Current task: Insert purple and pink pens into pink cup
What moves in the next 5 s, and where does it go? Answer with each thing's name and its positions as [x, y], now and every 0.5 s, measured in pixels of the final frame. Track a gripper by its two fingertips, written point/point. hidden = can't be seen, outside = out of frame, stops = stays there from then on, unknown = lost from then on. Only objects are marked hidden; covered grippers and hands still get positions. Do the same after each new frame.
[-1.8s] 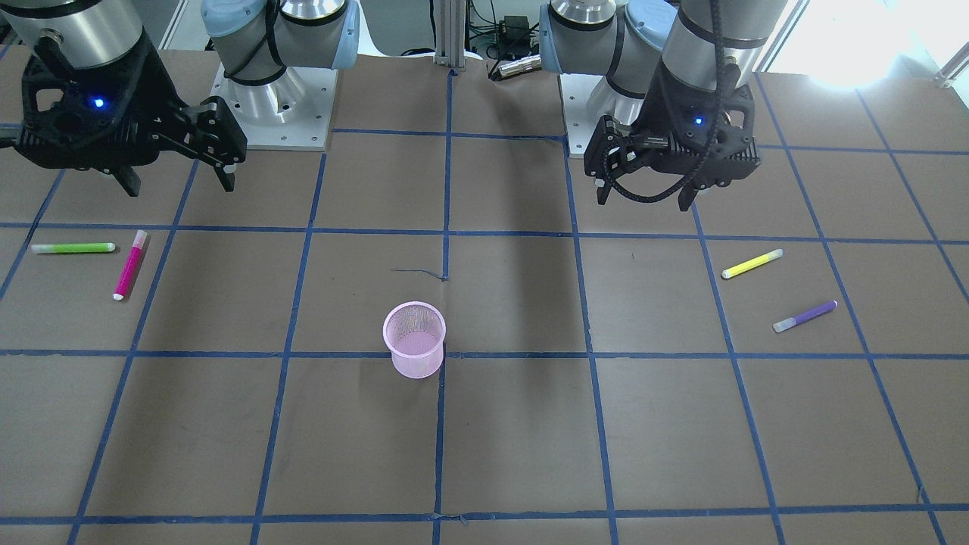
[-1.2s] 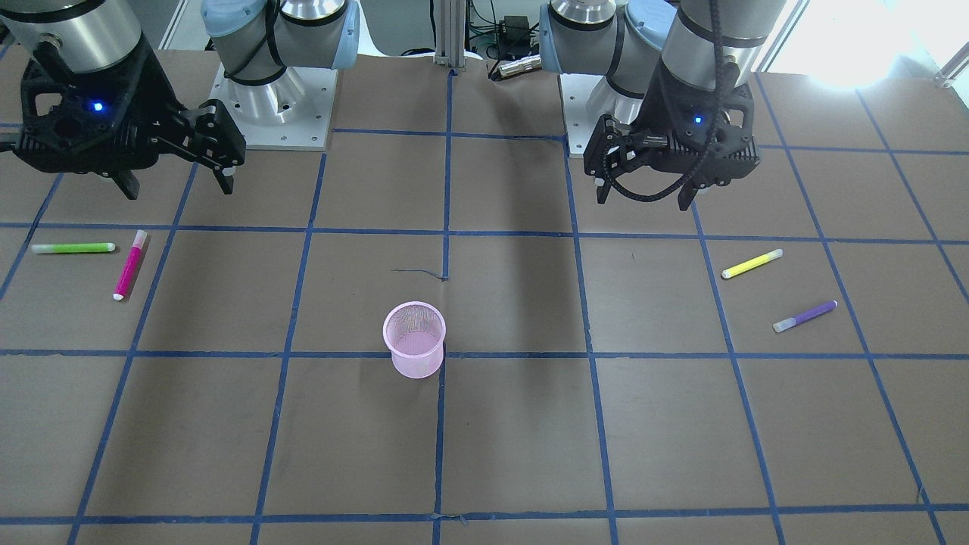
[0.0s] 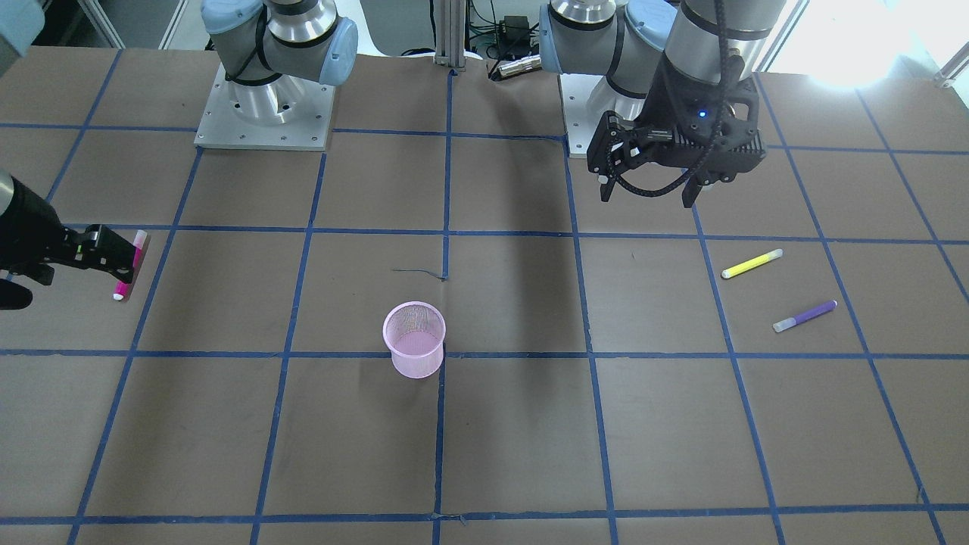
pink pen: [130, 265] [130, 265] [130, 265] [130, 265] [140, 278] [151, 292] [179, 305] [281, 319] [363, 329] [383, 332] [403, 335]
robot's left gripper: [681, 205]/[607, 199] [680, 206]/[606, 201] [681, 206]/[606, 201] [681, 207]/[606, 201] [687, 210]/[613, 204] [765, 233]/[691, 216] [827, 254]/[766, 220] [845, 282]/[803, 237] [849, 309]/[817, 263] [840, 325]/[811, 282] [834, 330]/[811, 296]
robot's right gripper: [129, 273]/[54, 275] [122, 286]/[61, 287] [143, 282]/[87, 281] [145, 280]/[95, 279] [131, 283]/[117, 283] [109, 291]/[98, 291] [179, 325]/[165, 328] [305, 334]/[290, 339] [387, 357]/[373, 361] [407, 357]/[394, 360] [424, 355]/[411, 358]

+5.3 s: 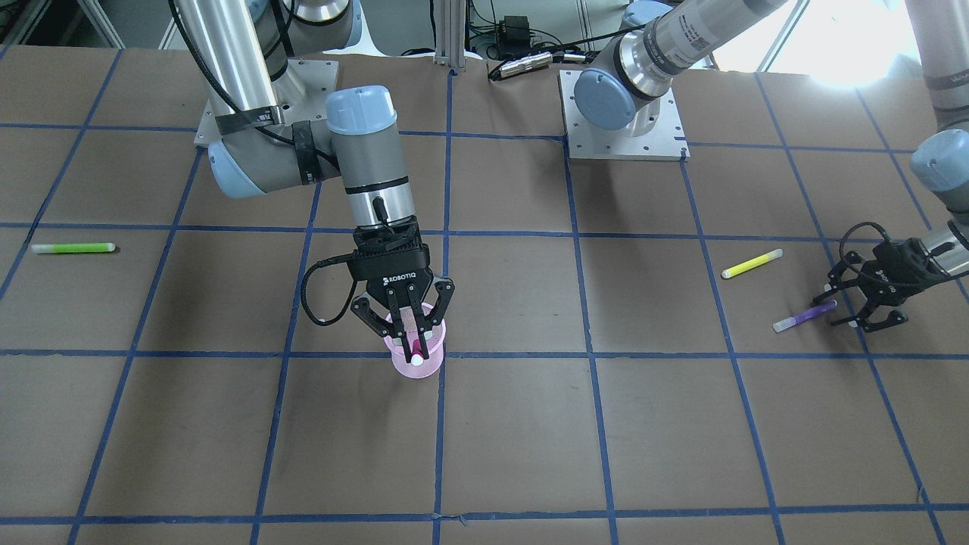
purple pen: [806, 316] [812, 318] [818, 319] [796, 307] [742, 284] [652, 269] [542, 265] [485, 273] [433, 282] [414, 301] [407, 323]
robot's left gripper: [830, 325]/[815, 303] [828, 318]/[823, 310] [839, 314]/[836, 310] [834, 304]/[831, 299] [772, 267]/[768, 263] [667, 238]/[662, 235] [543, 228]/[538, 228] [443, 230]/[438, 231] [417, 258]/[413, 260] [416, 266]/[407, 275] [436, 253]/[399, 285]
robot's right gripper: [424, 357]/[412, 359] [422, 353]/[408, 356] [421, 348]/[362, 357] [329, 360]/[251, 364] [255, 276]/[173, 273] [263, 180]/[184, 178] [256, 197]/[175, 200] [246, 202]/[163, 206] stops

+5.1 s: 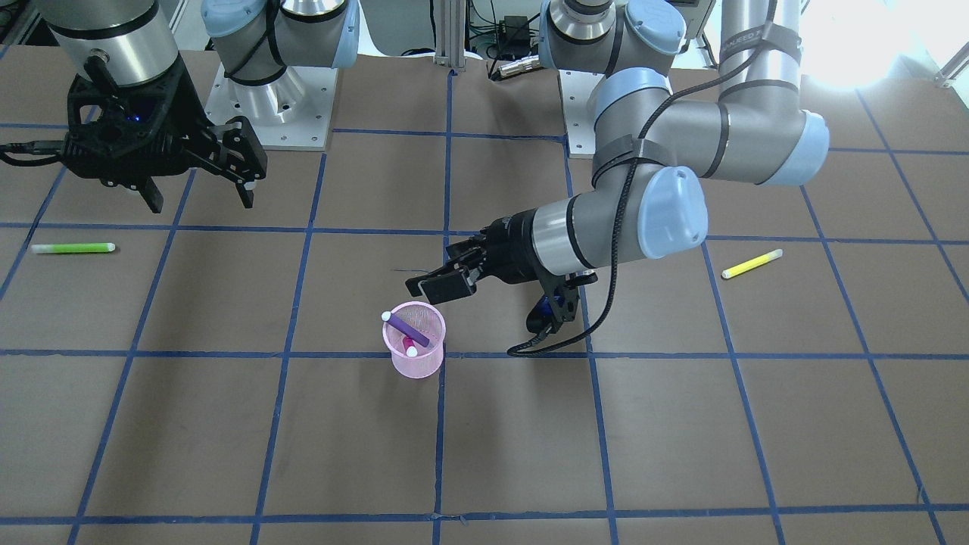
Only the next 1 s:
robot's left gripper: [445, 255]/[408, 287] [516, 263]/[470, 279] [657, 241]/[590, 245]

